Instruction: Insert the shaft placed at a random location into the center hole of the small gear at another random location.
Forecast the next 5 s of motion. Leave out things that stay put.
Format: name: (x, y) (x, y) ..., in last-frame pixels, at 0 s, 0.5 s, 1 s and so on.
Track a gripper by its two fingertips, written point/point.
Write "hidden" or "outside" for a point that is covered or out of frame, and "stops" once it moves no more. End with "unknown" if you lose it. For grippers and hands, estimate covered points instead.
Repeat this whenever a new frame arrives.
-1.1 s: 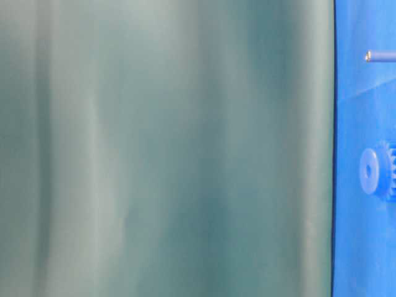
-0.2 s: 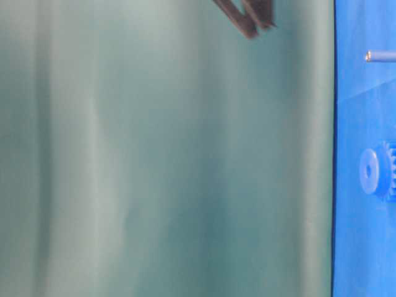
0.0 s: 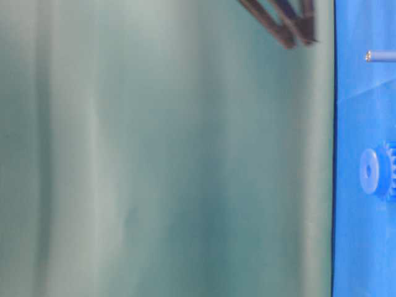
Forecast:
light blue shaft with brass tip: (390, 56) (390, 56) (390, 56) (370, 61) (321, 95) (317, 137) (346, 173) hidden hidden hidden hidden
black robot gripper: (310, 43)/(291, 46) (388, 62)/(362, 59) (381, 67)/(364, 64) (355, 69)/(349, 69) (306, 103)/(302, 102) (303, 146)/(300, 145) (335, 183)/(330, 182) (348, 183)/(343, 181) (361, 182)/(357, 180) (373, 185)/(358, 177) (346, 188)/(327, 177)

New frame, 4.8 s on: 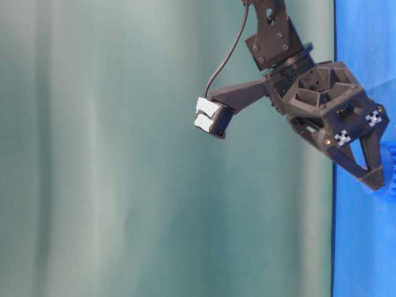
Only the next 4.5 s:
black robot gripper: (379, 188)/(356, 175) (311, 188)/(295, 178) (267, 179)/(256, 172) (263, 157)/(253, 151) (259, 135)/(251, 130) (257, 121)/(249, 116) stops

